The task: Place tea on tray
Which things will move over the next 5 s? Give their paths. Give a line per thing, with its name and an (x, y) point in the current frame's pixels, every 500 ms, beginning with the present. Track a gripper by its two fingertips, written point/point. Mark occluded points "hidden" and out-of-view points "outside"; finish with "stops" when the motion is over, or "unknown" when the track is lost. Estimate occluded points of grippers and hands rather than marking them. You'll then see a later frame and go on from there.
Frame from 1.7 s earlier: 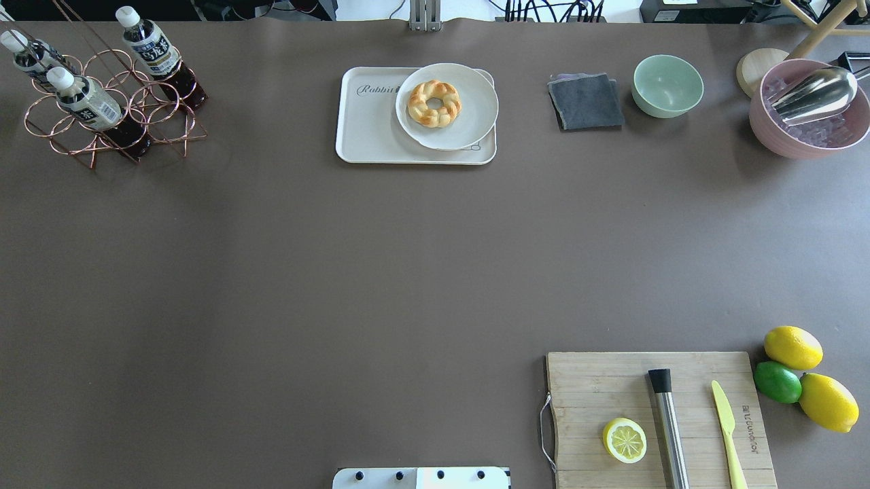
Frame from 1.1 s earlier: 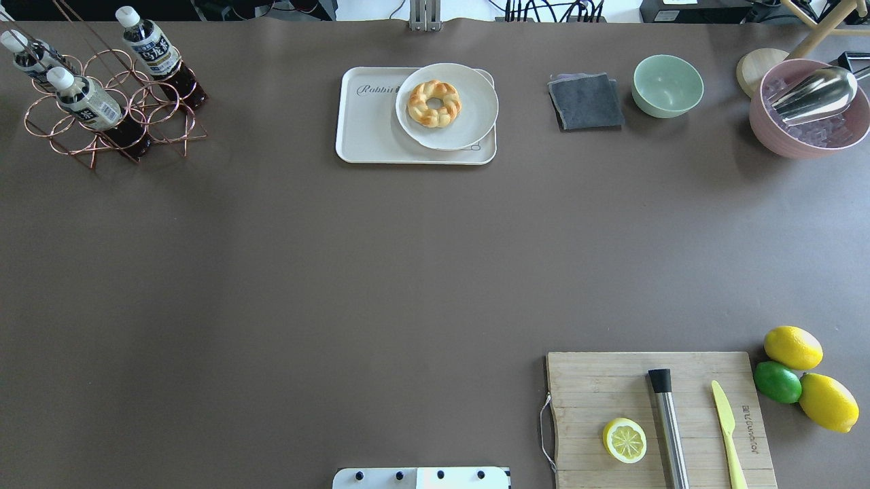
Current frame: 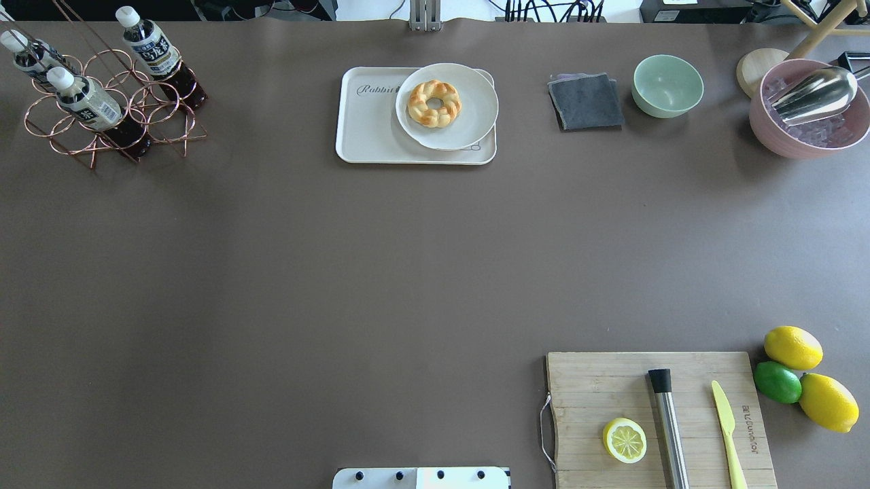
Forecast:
robot's left gripper: outside outside outside outside outside outside/(2, 116) outside/(50, 98) (17, 78)/(76, 81) (40, 77)/(98, 84) stops

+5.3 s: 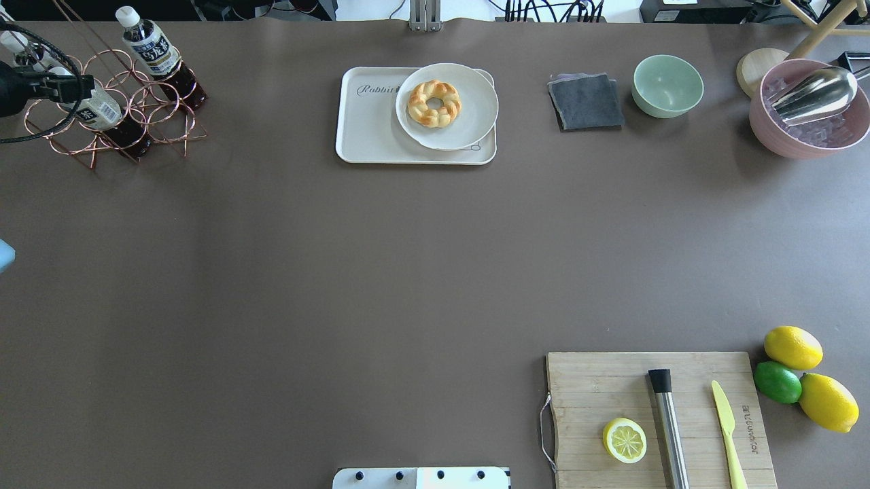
dark tea bottle with white cap: (103, 115) (103, 115) (103, 115) (103, 115) (106, 112) (88, 101) (59, 76) (89, 57) (229, 96) (346, 164) (388, 211)
robot's left gripper: (33, 72)/(89, 82) (40, 71)/(84, 79) (39, 74)/(80, 82) (42, 74)/(79, 81) (55, 73)/(75, 76) (35, 58)/(55, 60) outside outside (172, 25)/(194, 31) (329, 114)/(351, 122) (378, 164)/(399, 173)

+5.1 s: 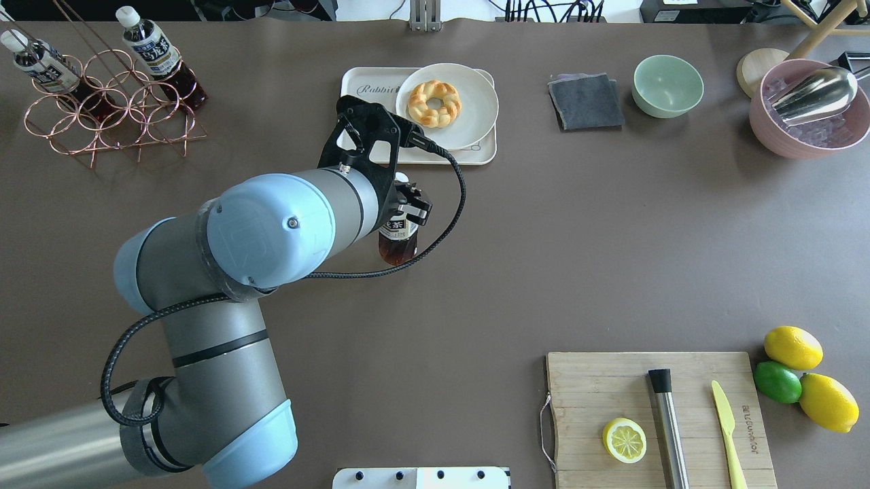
dark tea bottle with white cap: (398, 223) (416, 241) (416, 245) stops
robot's left gripper: (388, 180)/(408, 190) (408, 206)/(428, 216) (407, 211)/(427, 220) (407, 214)/(427, 223) (408, 215)/(427, 224) (408, 214)/(429, 224) (389, 205)/(446, 232) (356, 172)/(414, 197) (165, 109)/(220, 121) outside outside

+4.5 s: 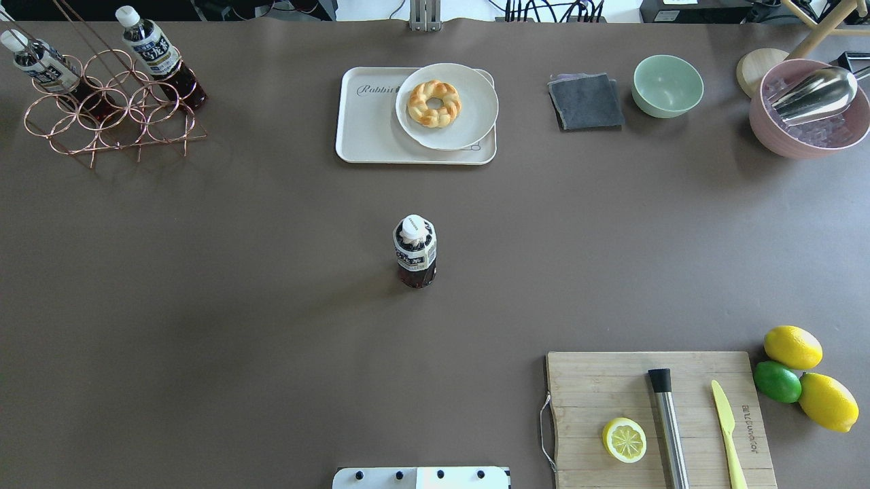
robot's right gripper: outside outside outside outside outside outside outside (650, 112)/(702, 94) (442, 164)/(501, 135) (377, 218)/(438, 192) (373, 217)/(432, 198)

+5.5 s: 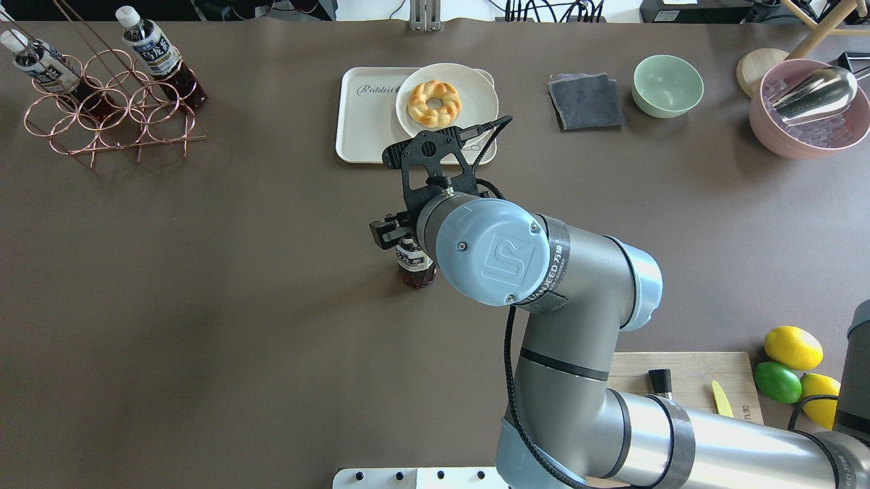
dark tea bottle with white cap: (416, 251) (416, 251) (416, 251) (416, 251) (402, 228) (380, 173) (357, 111) (356, 84) (366, 84) (372, 85) (375, 86)
robot's right gripper: (389, 220)/(445, 201) (392, 232)/(446, 212) (388, 239)/(440, 219) (395, 234)/(427, 221) (390, 217)/(411, 209) (377, 142)/(399, 135) (338, 72)/(360, 67) (336, 49)/(357, 45) (345, 54)/(364, 51) (348, 53)/(367, 51) (345, 54)/(372, 50)

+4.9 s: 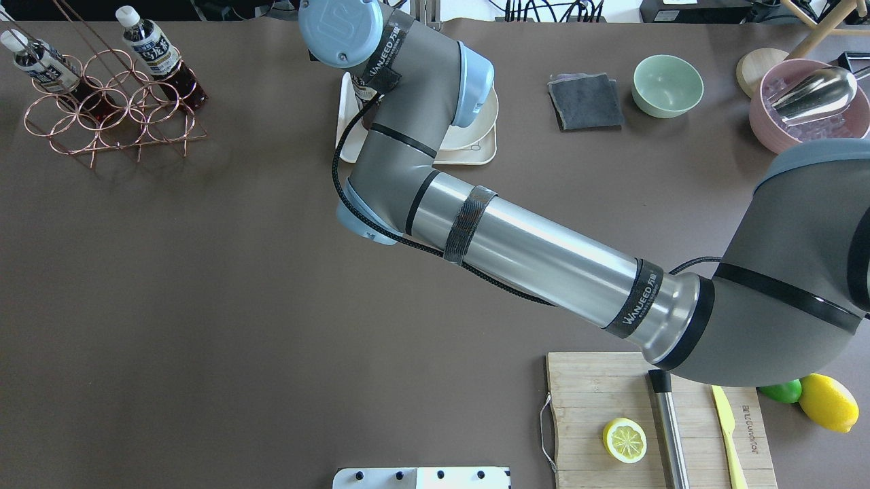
robot's right gripper: (348, 54)/(370, 51) (325, 45)/(379, 40) (326, 39)/(389, 36) (487, 81)/(549, 77) (661, 139)/(720, 128) (829, 199)/outside outside outside outside outside outside

